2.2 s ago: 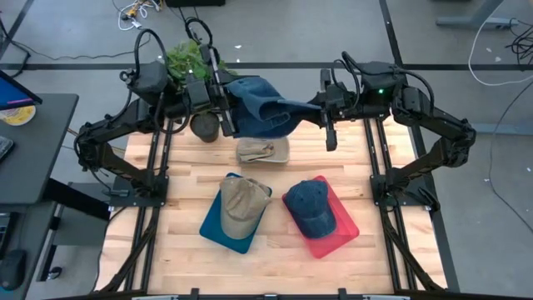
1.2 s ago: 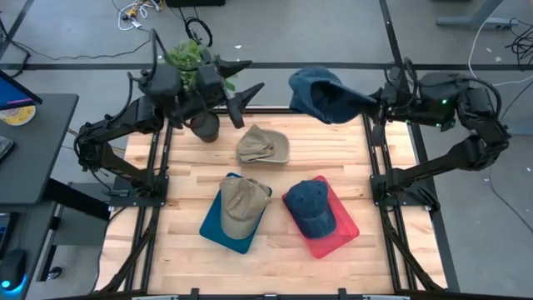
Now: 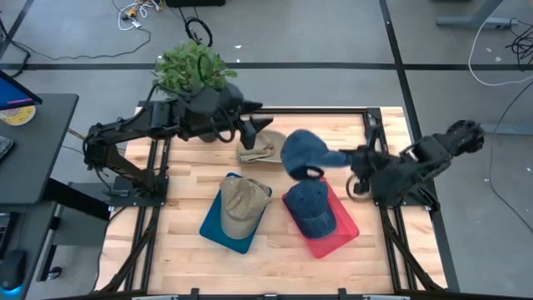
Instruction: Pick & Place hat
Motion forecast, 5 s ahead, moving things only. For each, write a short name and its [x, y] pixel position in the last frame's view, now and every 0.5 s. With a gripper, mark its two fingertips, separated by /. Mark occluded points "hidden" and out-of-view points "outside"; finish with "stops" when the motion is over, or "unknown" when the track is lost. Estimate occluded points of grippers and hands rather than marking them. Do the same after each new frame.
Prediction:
blue denim cap: [310, 154] [302, 175] [295, 179] [293, 178] [307, 178] [321, 204] [325, 200] [316, 202] [316, 200] [317, 202] [322, 206]
blue denim cap: [311, 208] [311, 208] [311, 208] [311, 208] [311, 209] [316, 210] [323, 203] stops
red tray: [321, 217] [321, 217] [321, 217] [321, 217] [321, 217] [322, 215] [329, 208] stops
robot's left gripper: [263, 106]/[273, 119] [250, 136]/[259, 151] [250, 147]/[257, 164] [250, 149]/[258, 165] [254, 148]/[262, 163] [253, 142]/[262, 156] stops
robot's right gripper: [339, 152]/[339, 151] [329, 172]/[329, 172] [322, 179]/[322, 178] [320, 174]/[321, 174] [335, 176]/[335, 175] [350, 196]/[350, 196] [347, 197]/[347, 197] [337, 197]/[336, 197] [336, 196]/[336, 195] [338, 204]/[338, 198] [354, 223]/[352, 201]

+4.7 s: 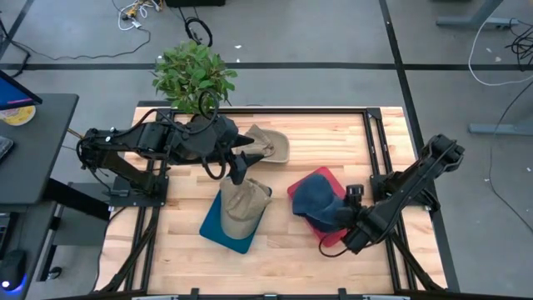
robot's left gripper: [254, 141]/[263, 155] [255, 141]/[263, 157] [259, 140]/[269, 154] [280, 149]/[285, 166] [278, 152]/[278, 169] [275, 154]/[275, 169] [271, 154]/[272, 169] [273, 157]/[273, 171] [273, 153]/[274, 167] [269, 159]/[270, 169] [276, 160]/[276, 160]
robot's right gripper: [345, 213]/[345, 200] [364, 227]/[361, 204] [364, 232]/[365, 215] [342, 228]/[343, 220] [336, 232]/[336, 223] [333, 231]/[333, 223] [329, 226]/[329, 219] [324, 230]/[325, 223] [321, 236]/[322, 228] stops

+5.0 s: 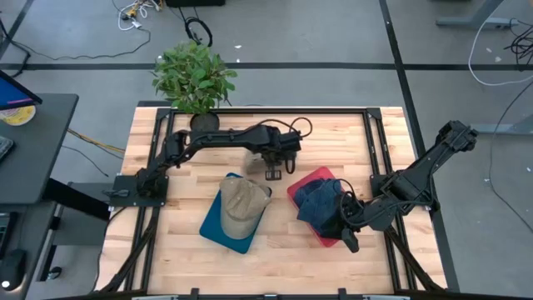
beige cap: [266, 152] [277, 151] [268, 174] [259, 197] [253, 215] [257, 216] [261, 217] [266, 221] [279, 222] [303, 172] [313, 154]
robot's left gripper: [276, 160]/[276, 160] [282, 153]/[282, 154] [283, 147]/[283, 148] [263, 199]/[263, 199] [256, 210]/[255, 210] [260, 209]/[260, 210] [266, 206]/[266, 207] [271, 202]/[271, 203] [283, 174]/[283, 191] [263, 141]/[274, 159] [244, 128]/[258, 139]
robot's right gripper: [321, 236]/[321, 228] [323, 237]/[323, 229] [326, 230]/[325, 221] [324, 234]/[322, 225] [321, 215]/[317, 204] [311, 207]/[307, 195] [307, 208]/[303, 197] [308, 213]/[307, 212] [314, 213]/[314, 212] [338, 172]/[338, 172] [359, 148]/[359, 148]

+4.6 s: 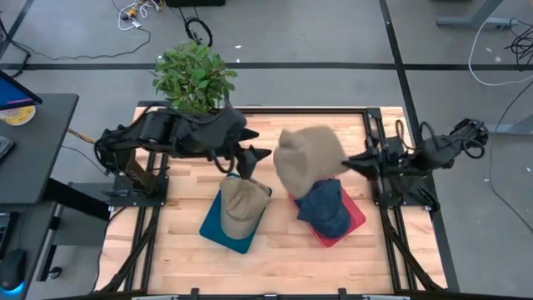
beige cap: [308, 159] [315, 152] [321, 145] [325, 139] [324, 134] [324, 128] [297, 161] [273, 184] [259, 193] [256, 201] [253, 209]
robot's left gripper: [259, 136]/[271, 153] [247, 124]/[260, 134] [269, 115]/[277, 120] [293, 127]/[294, 135] [293, 136]/[290, 148] [292, 146]/[292, 147] [285, 160]/[285, 160] [260, 194]/[260, 194] [236, 206]/[236, 206] [229, 222]/[229, 222] [232, 227]/[232, 227]
robot's right gripper: [342, 163]/[341, 163] [364, 147]/[364, 146] [371, 157]/[371, 156] [369, 150]/[369, 150] [371, 139]/[371, 139] [368, 140]/[368, 139] [367, 169]/[357, 149] [353, 184]/[343, 160] [340, 183]/[336, 163] [331, 182]/[330, 164] [314, 191]/[316, 175]

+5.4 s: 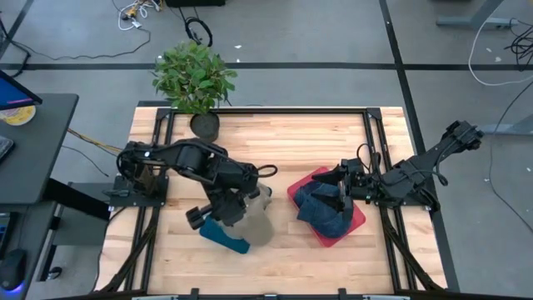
beige cap: [249, 216] [233, 209] [229, 212] [236, 209] [237, 211] [240, 212] [242, 211] [246, 207] stops
robot's left gripper: [233, 225]/[233, 225] [208, 215]/[208, 215] [205, 220]/[205, 220] [211, 217]/[211, 217] [222, 219]/[222, 219] [231, 219]/[231, 219] [247, 207]/[247, 207] [254, 201]/[252, 203] [260, 196]/[250, 207] [270, 185]/[265, 198] [267, 171]/[267, 183]
robot's right gripper: [311, 193]/[312, 178] [311, 193]/[312, 177] [307, 185]/[310, 170] [306, 181]/[309, 167] [306, 181]/[309, 167] [306, 181]/[309, 167] [306, 181]/[309, 168] [306, 183]/[309, 169] [306, 183]/[309, 169] [306, 183]/[307, 171] [331, 184]/[334, 175]

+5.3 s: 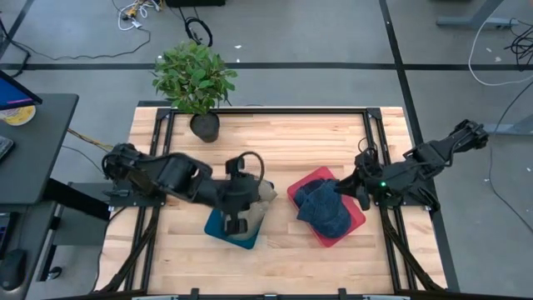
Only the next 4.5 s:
robot's left gripper: [260, 195]/[260, 198] [272, 189]/[272, 189] [314, 194]/[314, 194] [317, 197]/[317, 197] [309, 190]/[309, 190] [271, 167]/[271, 167] [237, 160]/[237, 160] [215, 156]/[215, 156] [203, 155]/[203, 155] [197, 153]/[197, 153]
robot's right gripper: [334, 190]/[335, 185] [341, 180]/[341, 180] [341, 183]/[341, 183] [345, 189]/[346, 188] [347, 193]/[347, 193] [348, 193]/[348, 193] [348, 193]/[348, 193] [348, 193]/[348, 193] [346, 194]/[346, 194] [344, 196]/[344, 196]

